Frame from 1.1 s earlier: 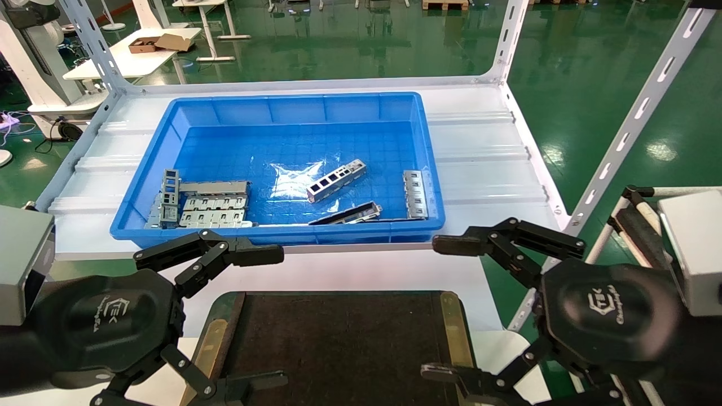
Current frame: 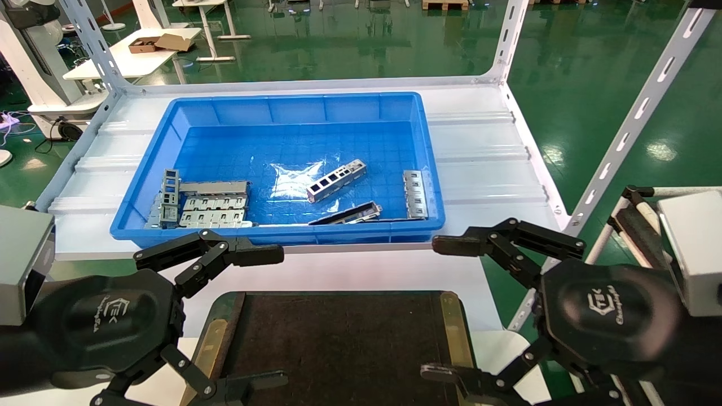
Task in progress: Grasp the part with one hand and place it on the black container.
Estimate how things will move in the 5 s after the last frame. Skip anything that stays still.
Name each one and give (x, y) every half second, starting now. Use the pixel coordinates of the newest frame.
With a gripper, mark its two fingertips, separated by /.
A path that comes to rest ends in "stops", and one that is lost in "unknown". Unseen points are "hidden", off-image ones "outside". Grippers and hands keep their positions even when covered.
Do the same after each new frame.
perforated silver metal bracket: (336, 180) (336, 180) (336, 180) (336, 180) (336, 180) (336, 180) (336, 180) (336, 181) (336, 178) (346, 158) (360, 171)
robot's left gripper: (268, 369)/(268, 267) (292, 321)/(282, 238) (342, 223)/(318, 173) (361, 174)/(332, 141) (352, 172)/(322, 147) (343, 183)/(313, 161) (340, 191)/(313, 172) (338, 188)/(320, 176) (335, 181)/(328, 177) (347, 153)/(341, 148) (351, 173)/(346, 166)
robot's right gripper: (433, 373)/(433, 244) (433, 373)/(433, 244) (433, 373)/(433, 244) (433, 373)/(433, 244) (433, 373)/(433, 244) (433, 373)/(433, 244) (428, 365)/(429, 248) (415, 339)/(417, 265) (409, 312)/(410, 286) (408, 302)/(408, 296) (408, 302)/(408, 296)

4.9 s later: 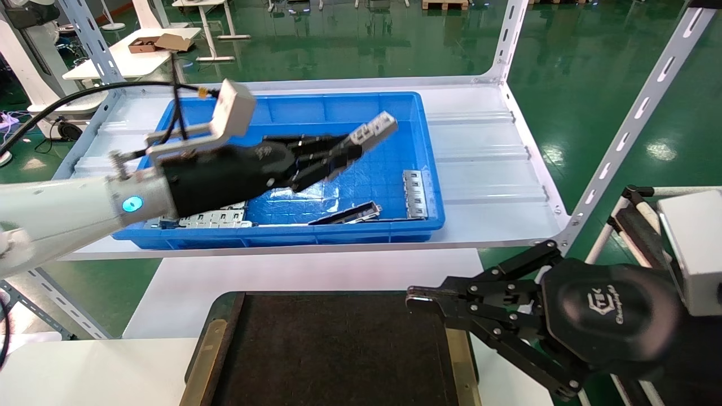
perforated silver metal bracket: (357, 145) (376, 272) (373, 367) (345, 356) (351, 334) (342, 338) (342, 343) (344, 344) stops
robot's left gripper: (351, 158)/(346, 152) (360, 280)/(357, 270) (365, 369)/(360, 361) (352, 360)/(345, 357) (351, 337)/(344, 337) (343, 340)/(337, 341) (342, 345)/(335, 346) (345, 342)/(336, 344) (356, 330)/(338, 330) (374, 354)/(343, 340) (362, 378)/(333, 344)
robot's right gripper: (408, 302)/(408, 296) (408, 302)/(408, 296) (408, 302)/(408, 296) (408, 302)/(408, 296) (408, 302)/(408, 296) (408, 302)/(408, 296) (408, 302)/(408, 296) (408, 310)/(409, 288) (414, 337)/(416, 267) (426, 363)/(427, 249) (433, 373)/(433, 244)

